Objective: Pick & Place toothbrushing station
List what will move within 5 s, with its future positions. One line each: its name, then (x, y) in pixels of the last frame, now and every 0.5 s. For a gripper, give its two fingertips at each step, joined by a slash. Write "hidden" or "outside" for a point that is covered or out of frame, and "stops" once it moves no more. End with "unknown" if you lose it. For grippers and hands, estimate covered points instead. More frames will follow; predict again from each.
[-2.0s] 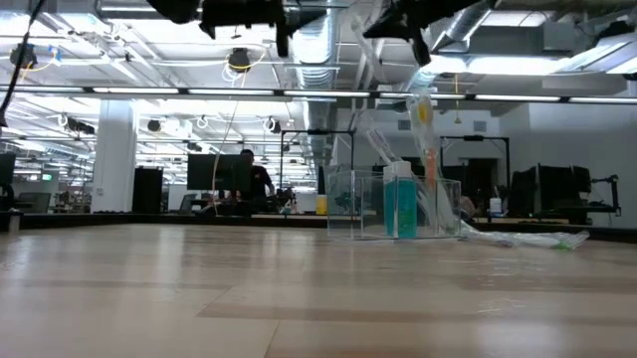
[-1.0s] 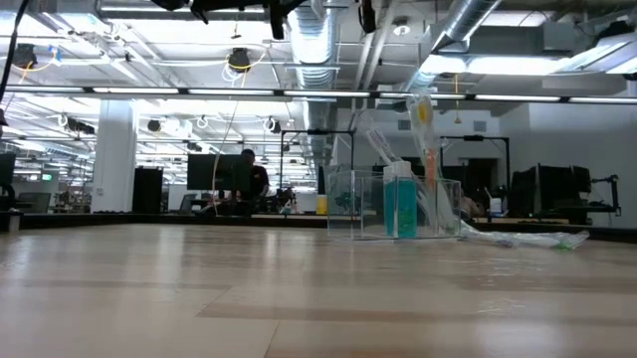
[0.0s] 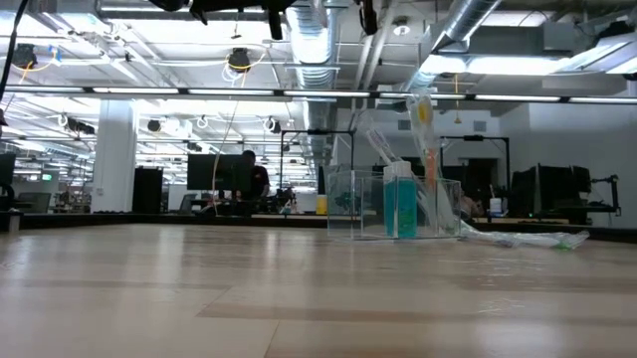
wrapped orange toothbrush: (320, 8) (320, 18) (321, 28) (323, 42) (332, 71) (341, 99) (345, 142) (346, 149) (348, 150) stops
robot's left gripper: outside outside outside (338, 20)/(338, 20) (337, 45)/(337, 45) (352, 68)/(352, 68) (361, 104)/(361, 104) (364, 113)/(365, 112) (365, 110)/(368, 99) (358, 48)/(361, 26) (354, 31)/(355, 7)

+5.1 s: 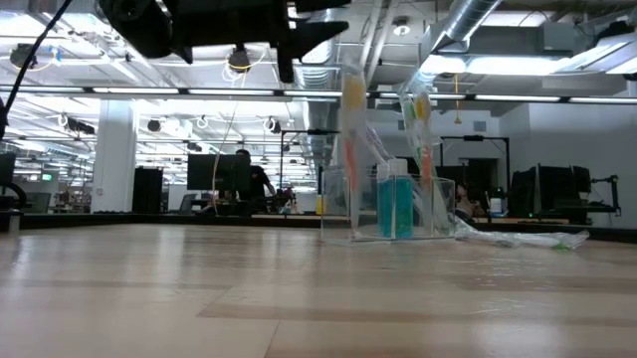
wrapped green toothbrush: (524, 238) (524, 238) (524, 238) (524, 238) (518, 236) (509, 229) (492, 195) (453, 133) (397, 75) (341, 16) (336, 17)
robot's left gripper: (349, 23)/(351, 1) (303, 12)/outside (280, 26)/(282, 9) (279, 40)/(282, 25) (279, 41)/(282, 26) (279, 42)/(282, 26) (279, 41)/(282, 26) (279, 39)/(282, 23) (299, 33)/(301, 17) outside outside
robot's right gripper: outside (438, 104)/(448, 109) (456, 202)/(469, 208) (460, 206)/(473, 211) (454, 234)/(467, 239) (454, 234)/(456, 235) (436, 191)/(436, 191) (418, 97)/(418, 97) outside outside outside

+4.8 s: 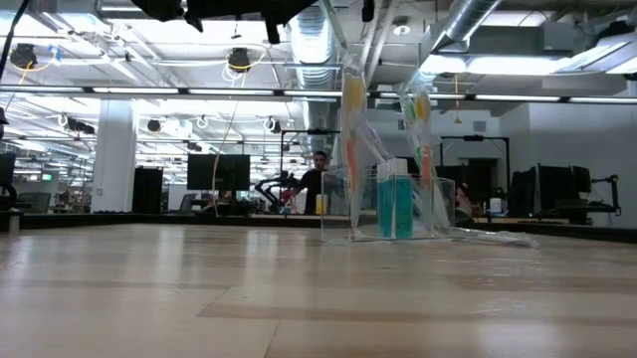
wrapped green toothbrush: (334, 18) (339, 16) (339, 16) (335, 14) (331, 12) (330, 11) (330, 11) (329, 11) (328, 9) (324, 10) (318, 24)
robot's left gripper: outside outside outside outside outside outside outside outside outside outside (319, 15)/(319, 14)

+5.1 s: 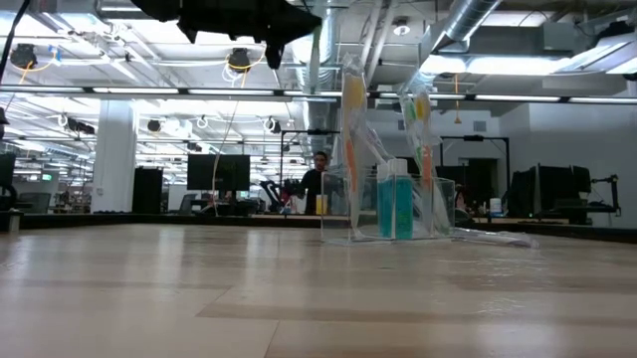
wrapped green toothbrush: (317, 28) (359, 28) (359, 38) (331, 54) (331, 74) (331, 95) (333, 111) (334, 126) (336, 139) (337, 153) (338, 161)
robot's left gripper: (320, 23)/(320, 23) (352, 6)/(352, 6) (399, 24)/(399, 24) (333, 30)/(333, 30) (306, 55)/(306, 55) (333, 76)/(333, 76) (336, 103)/(336, 103) (338, 112)/(338, 112) (344, 144)/(345, 142) (342, 151)/(346, 127) (341, 130)/(344, 99)

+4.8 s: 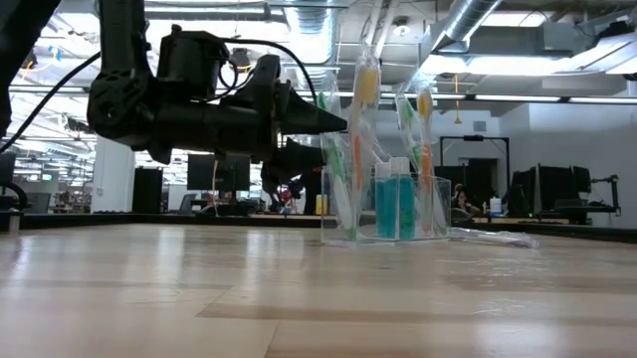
wrapped white toothpaste tube: (492, 238) (492, 238) (492, 238) (492, 238) (492, 238) (484, 237) (485, 237) (486, 237) (469, 223) (440, 171) (417, 67)
robot's left gripper: (341, 154)/(346, 126) (320, 100)/(325, 72) (289, 55)/(294, 27) (292, 13)/outside (290, 22)/outside (288, 29)/outside (287, 29)/outside (288, 28)/outside (288, 26)/outside (286, 33)/(289, 5) (283, 32)/(285, 4)
robot's right gripper: outside outside outside (491, 124)/(503, 130) (500, 209)/(516, 217) (481, 239)/(499, 249) (476, 238)/(493, 248) (479, 241)/(491, 248) (477, 241)/(478, 242) (425, 170)/(426, 170) (418, 81)/(418, 81)

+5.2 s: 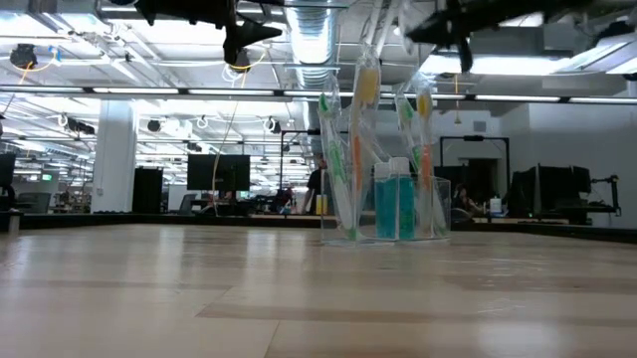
wrapped white toothpaste tube: (409, 24) hidden hidden hidden hidden hidden hidden hidden hidden hidden (327, 28)
robot's left gripper: (282, 31)/(284, 3) outside outside outside outside outside outside outside outside outside outside
robot's right gripper: (405, 40)/(405, 40) outside outside outside outside outside outside outside outside outside outside

